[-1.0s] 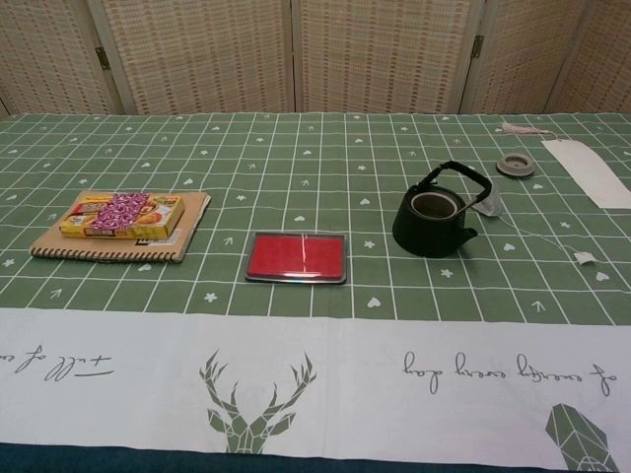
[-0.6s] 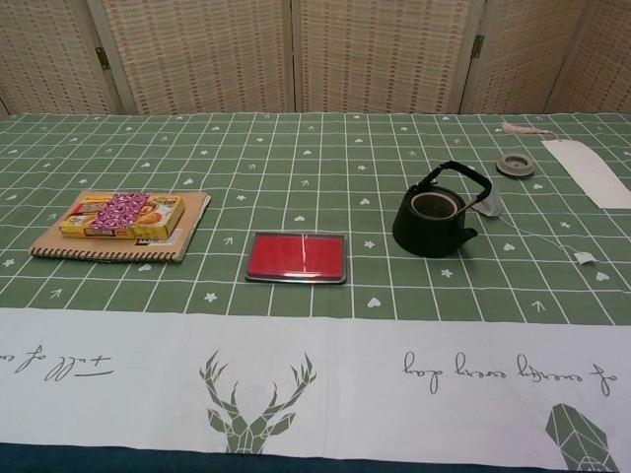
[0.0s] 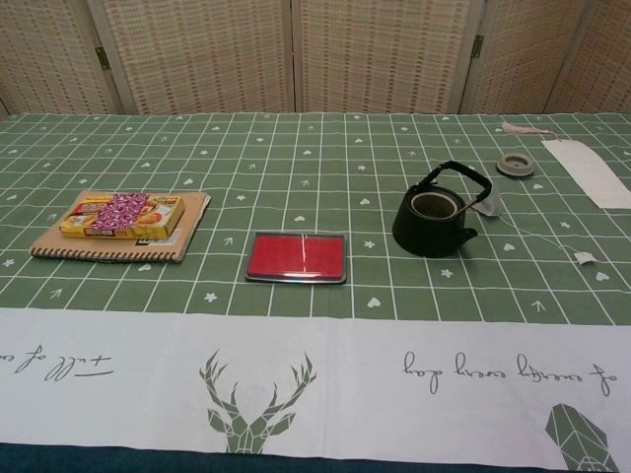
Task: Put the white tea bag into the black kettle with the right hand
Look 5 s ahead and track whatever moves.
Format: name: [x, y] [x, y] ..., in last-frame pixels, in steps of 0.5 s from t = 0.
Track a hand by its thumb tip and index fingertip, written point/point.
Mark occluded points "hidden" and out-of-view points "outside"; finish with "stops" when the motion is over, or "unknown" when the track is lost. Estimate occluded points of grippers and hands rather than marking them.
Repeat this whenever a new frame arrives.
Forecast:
white tea bag: [488, 202] [488, 202] [488, 202] [488, 202] [488, 202] [488, 202] [488, 202] [488, 202] [488, 202] [496, 210] [536, 250]
right robot hand: outside outside [629, 268]/[629, 237] [625, 269]/[608, 237] [612, 270]/[591, 241] [593, 267]/[575, 239] [591, 267]/[579, 250] [593, 266]/[587, 255] [596, 261]/[593, 251] [595, 221]/[592, 211] [571, 130]/[569, 120]

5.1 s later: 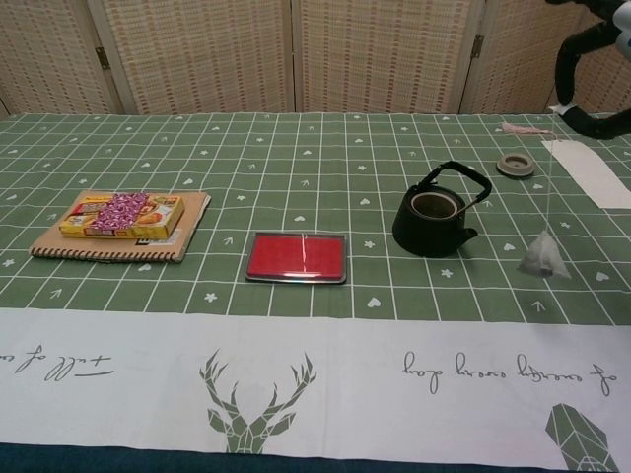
white tea bag: [544, 258] [480, 201] [458, 186] [446, 182] [438, 195] [426, 213] [425, 218] stops
right robot hand: [566, 112]/[564, 102] [540, 55]/[539, 44] [503, 59]/[501, 47] [483, 75]/[481, 64] [460, 88]/[457, 78] [440, 127]/[437, 116] [450, 173]/[444, 164] [445, 223]/[418, 199] [503, 217]/[450, 152] [569, 178]/[515, 88] outside

